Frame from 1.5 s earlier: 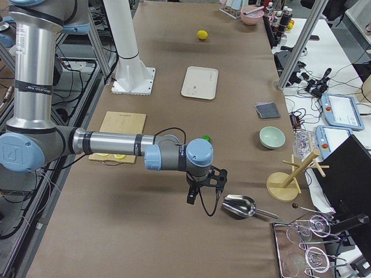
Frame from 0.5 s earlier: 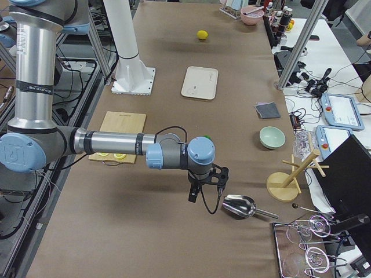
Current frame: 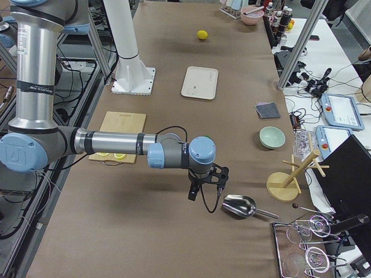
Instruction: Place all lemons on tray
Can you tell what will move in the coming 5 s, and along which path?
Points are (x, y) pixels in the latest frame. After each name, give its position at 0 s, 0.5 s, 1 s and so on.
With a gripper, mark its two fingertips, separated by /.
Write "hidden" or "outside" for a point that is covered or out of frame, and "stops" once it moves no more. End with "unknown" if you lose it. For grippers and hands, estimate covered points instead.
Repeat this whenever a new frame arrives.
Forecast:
yellow lemon: (202, 35) (202, 35) (202, 35) (202, 35) (202, 35) (202, 35) (202, 35) (202, 35) (201, 35) (202, 30) (204, 24)
green lime: (205, 141) hidden hidden hidden (205, 141) (205, 141) (205, 141) (204, 138) (204, 135) (203, 118) (202, 100)
robot's left gripper: outside outside (205, 1)/(205, 6) (206, 12)/(206, 18) (205, 20)/(206, 25) (204, 26)/(204, 31) (203, 31)/(203, 36) (202, 33)/(202, 37) (201, 33)/(201, 36) (201, 28)/(201, 31) (202, 22)/(202, 25)
robot's right gripper: (200, 177)/(194, 196) (202, 172)/(197, 191) (208, 162)/(204, 179) (215, 143)/(212, 158) (213, 134)/(211, 148) (207, 133)/(206, 146) (206, 134)/(207, 147) (207, 137)/(208, 146) (207, 133)/(208, 141) (209, 112)/(209, 121) (207, 97)/(207, 105)

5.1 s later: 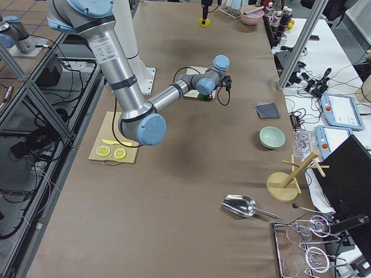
yellow lemon: (204, 23) (206, 26) (208, 29) (207, 36) (200, 49) (195, 62) (196, 71) (197, 78) stops
robot's left gripper: (203, 21)/(203, 24) (211, 20)/(211, 24) (211, 25)/(212, 29) (207, 33)/(208, 37) (198, 46)/(200, 51) (193, 60)/(195, 66) (195, 70)/(198, 75) (196, 73)/(199, 80) (199, 67)/(203, 74) (208, 46)/(210, 52) (211, 28)/(212, 34)
robot's right gripper: (206, 94)/(206, 102) (204, 83)/(205, 91) (205, 82)/(206, 91) (217, 87)/(218, 100) (216, 110)/(218, 124) (205, 121)/(210, 136) (207, 137)/(212, 153) (208, 153)/(209, 170) (208, 161)/(208, 179) (208, 172)/(207, 191) (207, 175)/(207, 195)

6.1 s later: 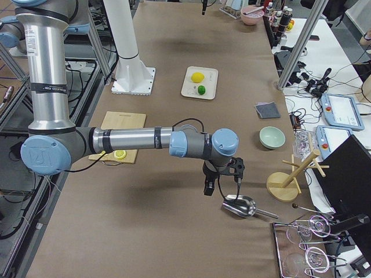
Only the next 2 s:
robot's left gripper: (204, 9)/(203, 14) (201, 2)/(200, 6) outside/(198, 2) outside outside

